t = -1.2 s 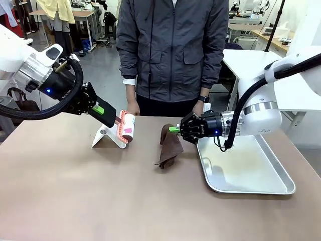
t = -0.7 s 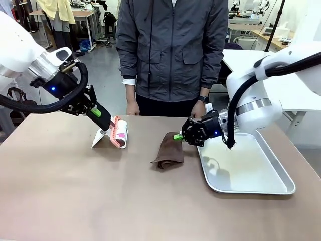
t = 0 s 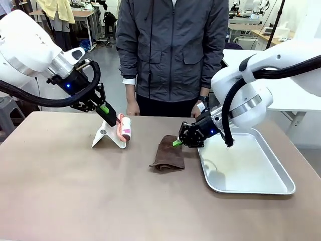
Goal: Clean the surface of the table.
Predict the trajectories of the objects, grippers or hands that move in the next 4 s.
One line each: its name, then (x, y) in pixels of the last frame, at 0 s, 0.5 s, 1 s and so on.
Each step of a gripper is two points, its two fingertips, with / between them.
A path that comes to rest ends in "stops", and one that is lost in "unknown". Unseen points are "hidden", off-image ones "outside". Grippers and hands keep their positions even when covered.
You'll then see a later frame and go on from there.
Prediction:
robot's left gripper: (109, 114)/(105, 116) (108, 117)/(104, 119) (113, 113)/(98, 121) (108, 108)/(90, 118) (100, 106)/(80, 117) (81, 105)/(65, 119) (47, 115)/(50, 133) (47, 111)/(59, 131) (42, 113)/(53, 132)
robot's right gripper: (175, 147)/(174, 146) (175, 147)/(174, 146) (179, 150)/(171, 140) (181, 152)/(170, 138) (182, 148)/(170, 133) (195, 139)/(187, 122) (216, 144)/(222, 119) (219, 141)/(228, 117) (219, 143)/(227, 119)

